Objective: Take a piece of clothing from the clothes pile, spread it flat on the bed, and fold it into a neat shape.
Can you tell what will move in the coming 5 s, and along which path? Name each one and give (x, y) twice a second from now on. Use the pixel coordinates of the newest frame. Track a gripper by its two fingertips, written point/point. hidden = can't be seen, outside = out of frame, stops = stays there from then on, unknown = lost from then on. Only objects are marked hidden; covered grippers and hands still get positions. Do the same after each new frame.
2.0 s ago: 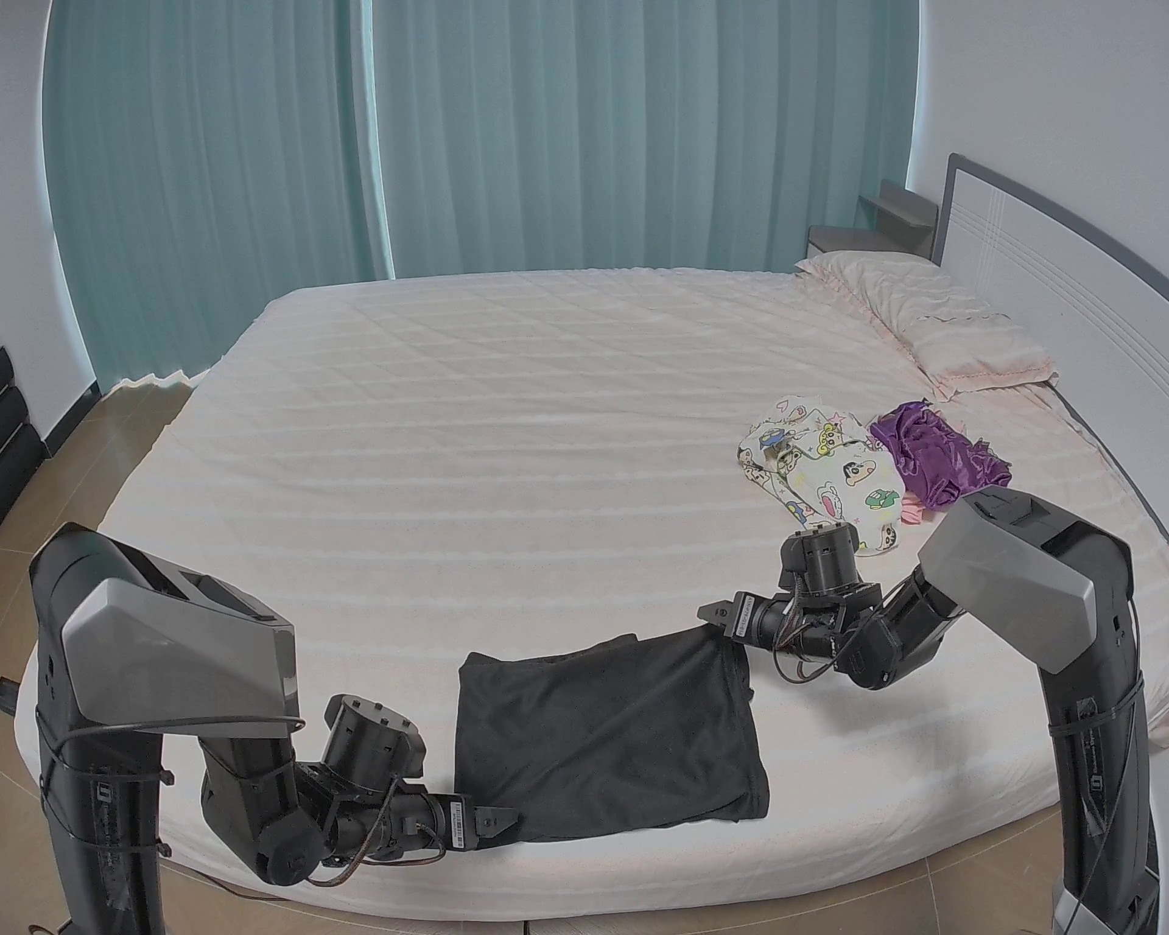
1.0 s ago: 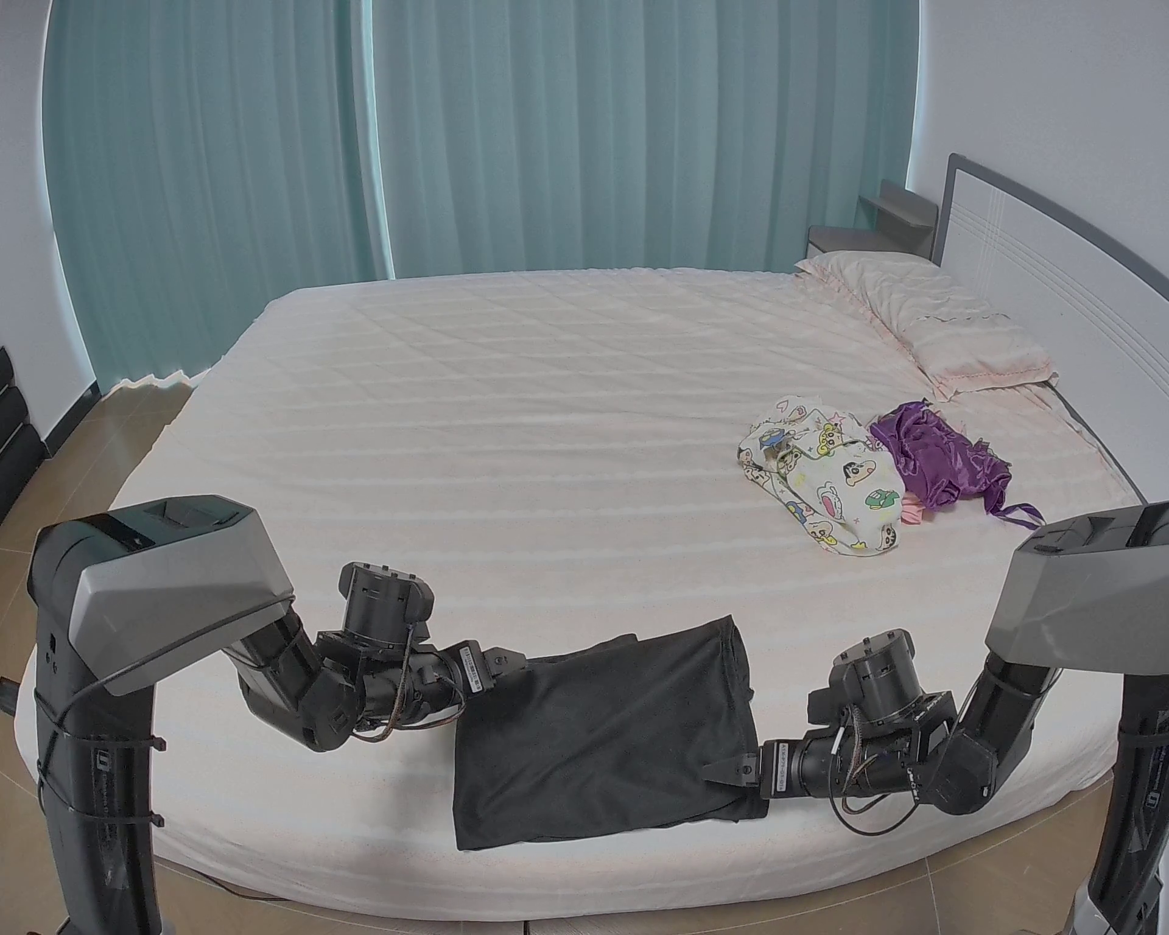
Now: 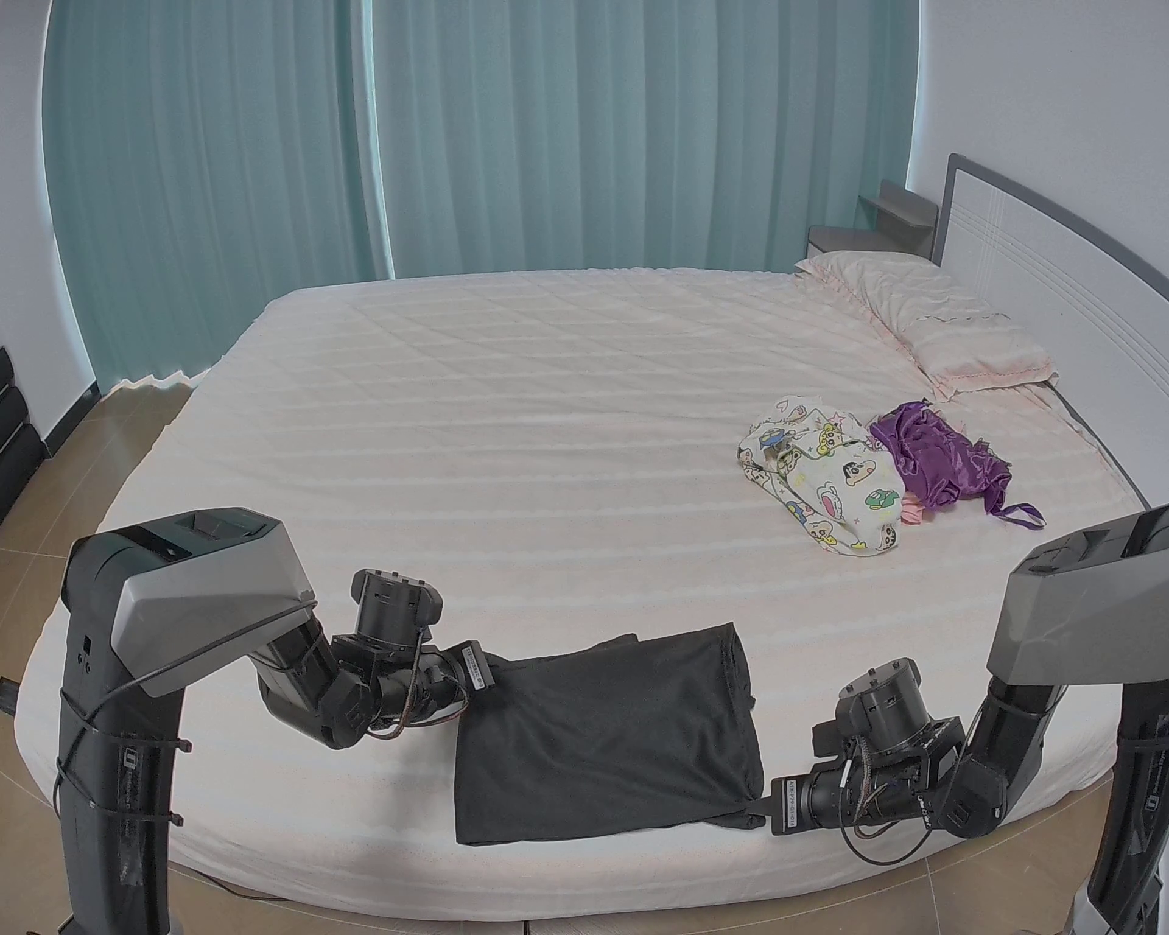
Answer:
black folded shorts: (610, 740) (610, 741) (610, 741) (610, 741) (610, 752) (610, 769) stops
robot's left gripper: (477, 674)/(482, 672) (473, 672)/(477, 670) (434, 687)/(501, 658) (422, 711)/(484, 669) (427, 718)/(486, 671) (430, 749)/(503, 732) (448, 755)/(524, 743) (454, 753)/(532, 743) (450, 752)/(527, 746) (489, 757)/(521, 755) (502, 747)/(507, 747)
robot's right gripper: (751, 803)/(755, 803) (758, 808)/(762, 808) (727, 794)/(796, 784) (722, 734)/(785, 747) (727, 717)/(788, 735) (730, 714)/(790, 732) (733, 711)/(793, 729) stops

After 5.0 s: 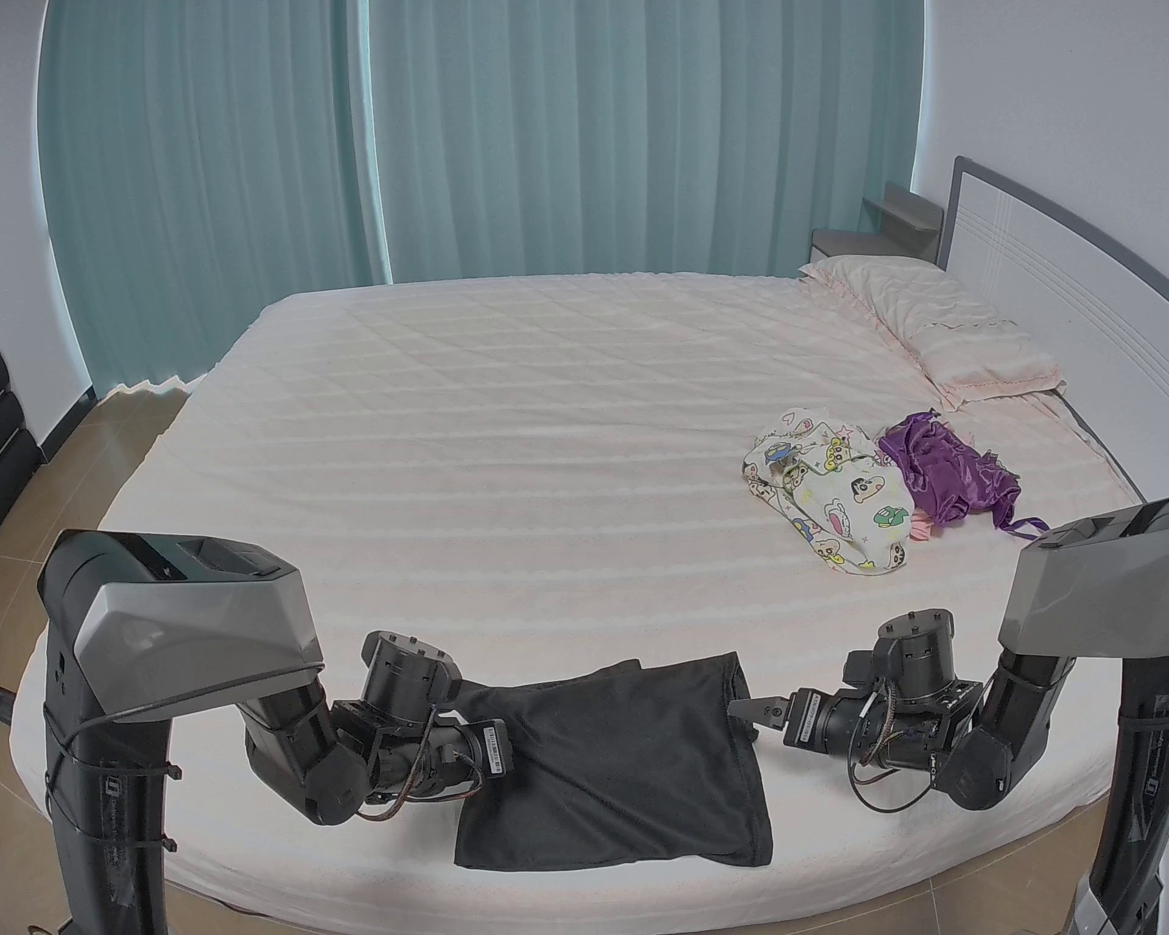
black folded shorts: (612, 769) (626, 771) (625, 776) (614, 781) (608, 787) (606, 793) (606, 787) (605, 773) (605, 765) (605, 765) (603, 756)
robot's left gripper: (502, 747)/(507, 747) (495, 753)/(500, 752) (473, 752)/(478, 751) (451, 749)/(456, 748) (447, 751)/(451, 750) (415, 762)/(486, 743) (394, 784)/(463, 755) (389, 807)/(455, 775) (388, 820)/(454, 788) stops
robot's right gripper: (733, 704)/(793, 723) (733, 705)/(793, 724) (732, 709)/(792, 728) (731, 706)/(791, 724) (731, 707)/(791, 725) (731, 708)/(791, 726) (714, 705)/(776, 721) (657, 689)/(723, 703) (651, 690)/(717, 704) (693, 694)/(696, 695) (729, 665)/(732, 666)

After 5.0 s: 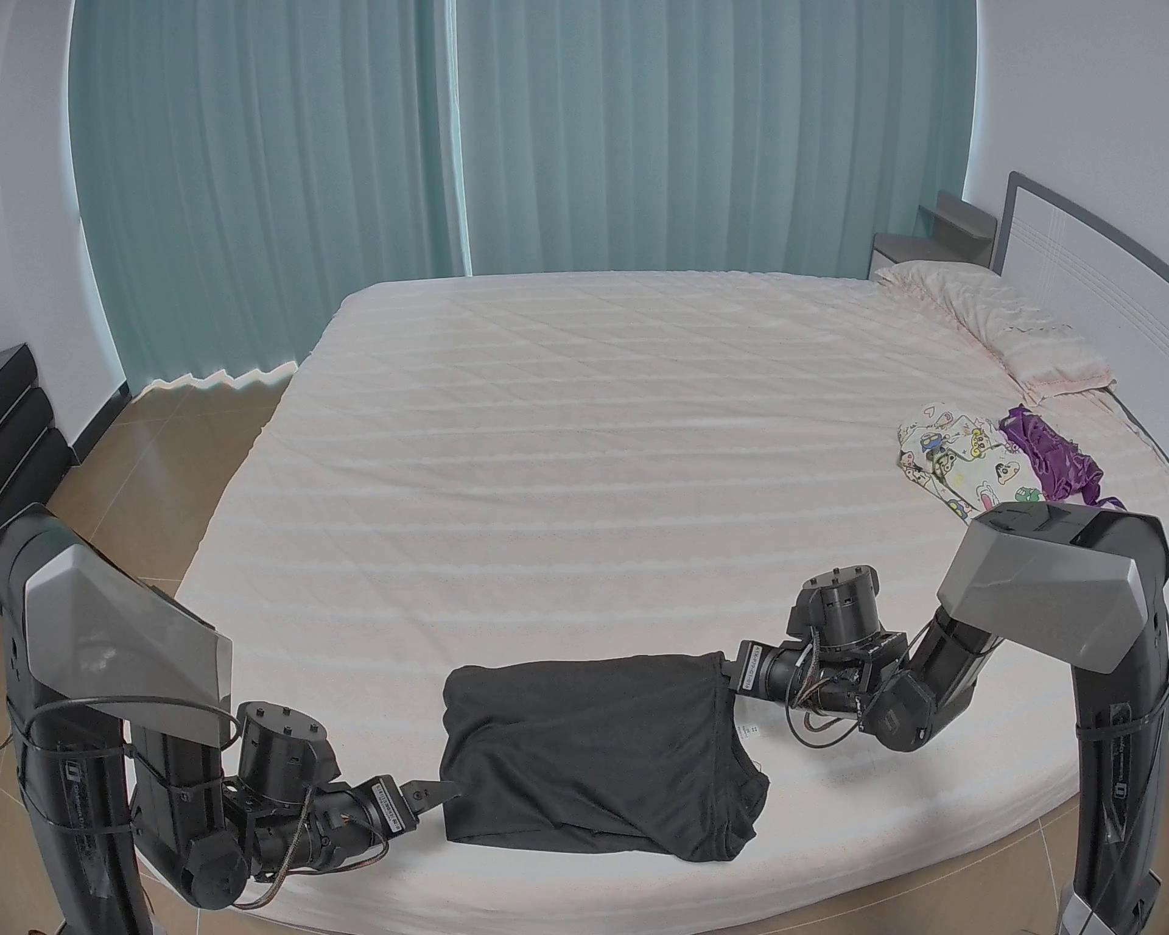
robot's left gripper: (387, 820)/(454, 789) (387, 820)/(454, 789) (387, 820)/(454, 789) (388, 820)/(454, 789) (388, 820)/(454, 789) (388, 820)/(454, 788) (388, 820)/(454, 788) (387, 820)/(454, 788) (366, 750)/(431, 718) (262, 639)/(329, 606) (152, 665)/(217, 646)
robot's right gripper: (729, 665)/(732, 666) (729, 638)/(737, 641) (708, 654)/(773, 674) (694, 775)/(762, 774) (692, 816)/(763, 804) (742, 821)/(746, 820) (764, 827)/(768, 826) (750, 828)/(815, 812) (829, 718)/(889, 725) (956, 612)/(1006, 629) (1048, 702)/(1094, 692)

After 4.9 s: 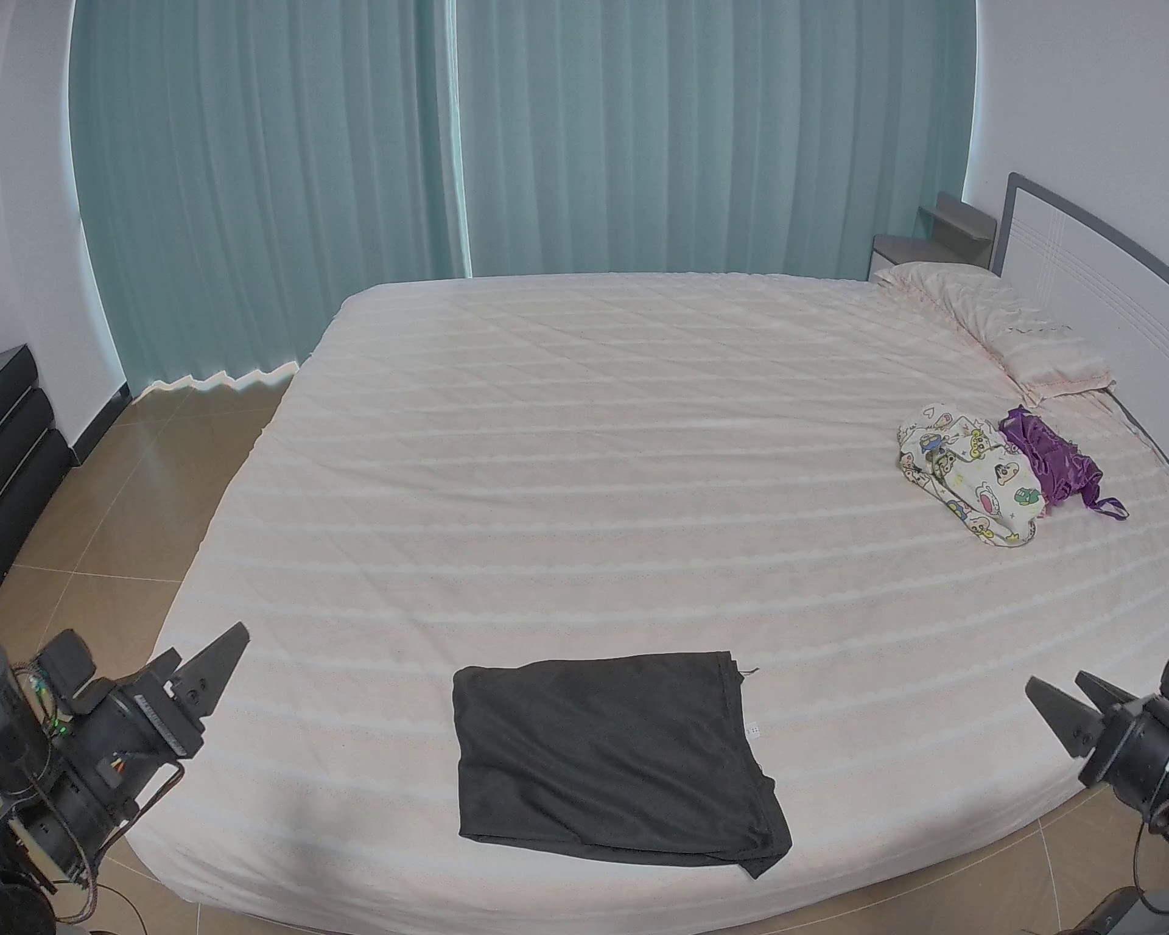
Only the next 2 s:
robot's left gripper: (174, 654)/(241, 630) (64, 727)/(128, 731) (14, 752)/(82, 766) (49, 771)/(130, 816) (59, 780)/(144, 828)
robot's right gripper: (1035, 677)/(1081, 673) (1082, 775)/(1136, 743) (1097, 788)/(1168, 732) (1096, 793)/(1160, 748) (1095, 791)/(1157, 748)

